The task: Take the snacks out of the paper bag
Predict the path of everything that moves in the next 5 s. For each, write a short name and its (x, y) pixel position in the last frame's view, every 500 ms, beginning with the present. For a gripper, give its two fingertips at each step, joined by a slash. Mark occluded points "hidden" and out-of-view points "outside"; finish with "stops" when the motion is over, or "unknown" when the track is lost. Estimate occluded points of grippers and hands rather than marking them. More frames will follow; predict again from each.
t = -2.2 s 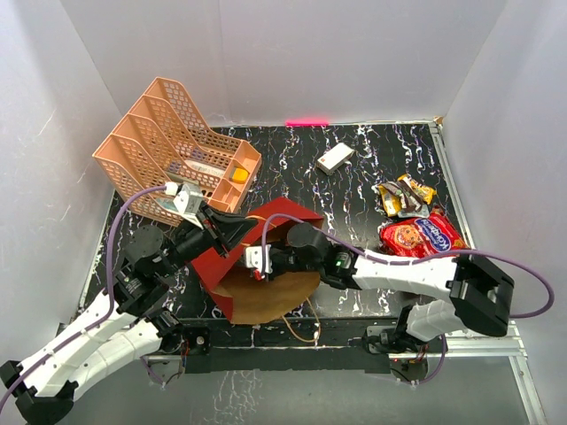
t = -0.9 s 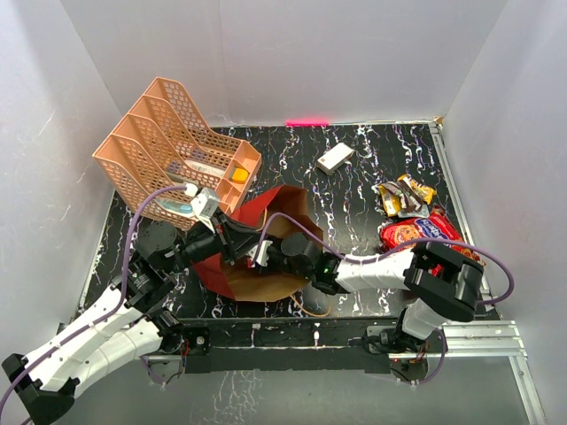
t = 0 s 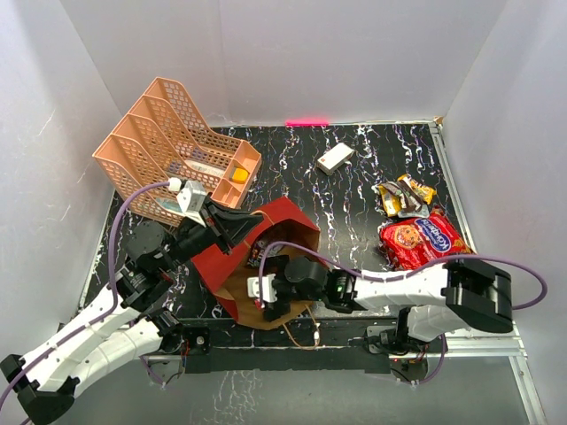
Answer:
red paper bag: (258, 263) (257, 265) (257, 268) (257, 268) (259, 265) (266, 268) (265, 269) (263, 263) (262, 256) stops
purple candy packet: (263, 253) (262, 255) hidden hidden hidden hidden hidden hidden (284, 190) hidden hidden
small silver snack packet: hidden hidden hidden hidden hidden hidden hidden (262, 256) (263, 249) (271, 244) (272, 245)
robot's left gripper: (262, 214)/(263, 216) (262, 215)/(263, 216) (263, 215)/(264, 216) (263, 215)/(264, 216) (260, 217)/(261, 218) (260, 215)/(261, 216) (254, 204)/(255, 206) (250, 193)/(251, 194) (237, 179)/(239, 180) (273, 203)/(274, 204) (274, 235)/(274, 236)
robot's right gripper: (262, 301)/(260, 266) (267, 289)/(267, 257) (253, 275)/(257, 256) (247, 272)/(254, 254) (251, 257)/(252, 254) (251, 281)/(251, 278) (262, 260)/(263, 257) (263, 231)/(263, 228) (290, 188)/(292, 185) (331, 134)/(333, 132) (356, 185)/(358, 183)

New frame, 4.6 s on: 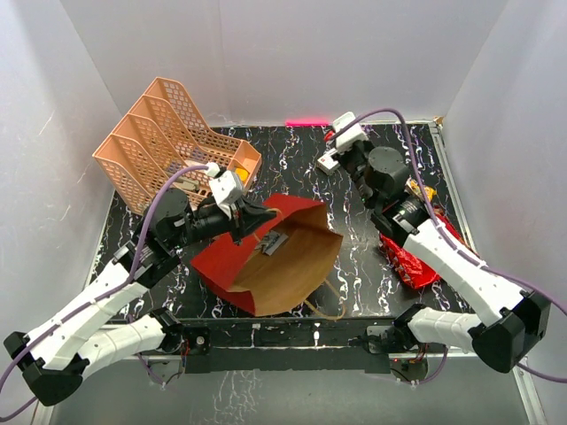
red paper bag: (268, 254) (265, 259) (263, 264) stops
small silver snack packet: (272, 243) (273, 245) (273, 248) (274, 251) (273, 251) (272, 251) hidden hidden hidden hidden (268, 257)
robot's left gripper: (276, 212)/(277, 213) (272, 234)/(273, 236) (270, 230)/(270, 231) (263, 223)/(264, 224) (259, 218)/(260, 219) stops
robot's right gripper: (345, 134)/(348, 133) (356, 192)/(358, 191) (341, 197)/(364, 181) (320, 231)/(333, 196) (309, 267)/(306, 227) (257, 304)/(250, 273) (269, 281)/(260, 254) (270, 269)/(262, 243) (266, 257)/(262, 240) (265, 245)/(263, 239) (267, 257)/(266, 253)

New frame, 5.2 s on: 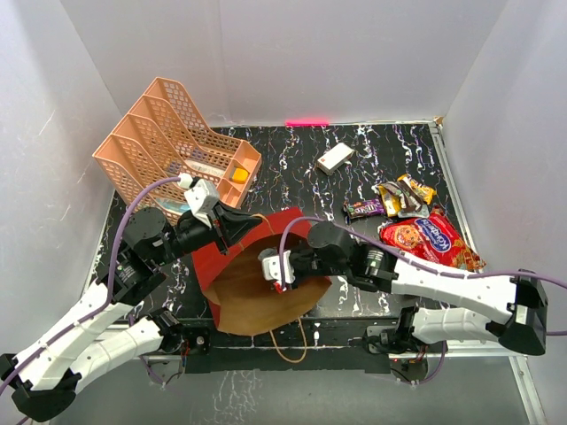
red paper bag: (261, 270) (260, 262) (260, 258) (260, 258) (271, 251) (299, 243) (321, 248) (335, 253) stops
small silver snack packet: (268, 257) (285, 200) (303, 157) hidden (366, 190) stops
robot's left gripper: (262, 217)/(262, 218) (256, 208)/(257, 209) (248, 203)/(249, 204) (252, 203)/(253, 204) (271, 191)/(272, 192) (293, 159)/(295, 159) (258, 167)/(264, 165) (274, 173)/(293, 176) (369, 256)/(385, 280) (391, 283)/(400, 305) (399, 280)/(399, 281)
robot's right gripper: (269, 264)/(269, 260) (269, 252)/(269, 247) (329, 162)/(331, 159) (367, 194)/(369, 192) (349, 184)/(379, 167) (364, 163)/(402, 163) (404, 131)/(443, 149) (384, 150)/(423, 161) (440, 151)/(482, 166) (463, 168)/(507, 185) (467, 171)/(511, 190)

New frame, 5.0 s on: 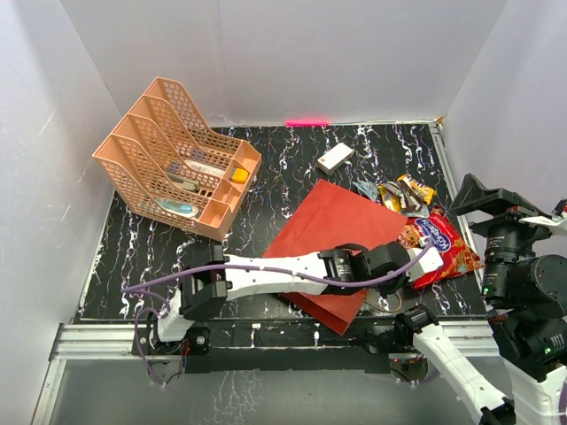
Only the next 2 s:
red paper bag: (333, 255) (342, 253) (333, 243) (323, 233) (317, 228)
robot's left gripper: (399, 278)/(400, 279) (361, 207)/(362, 208) (275, 192)/(276, 192) (265, 188)/(293, 196) (205, 128)/(247, 138)
robot's right gripper: (467, 171)/(511, 190) (464, 167)/(508, 185) (448, 154)/(492, 170) (428, 147)/(472, 158) (428, 141)/(473, 148)

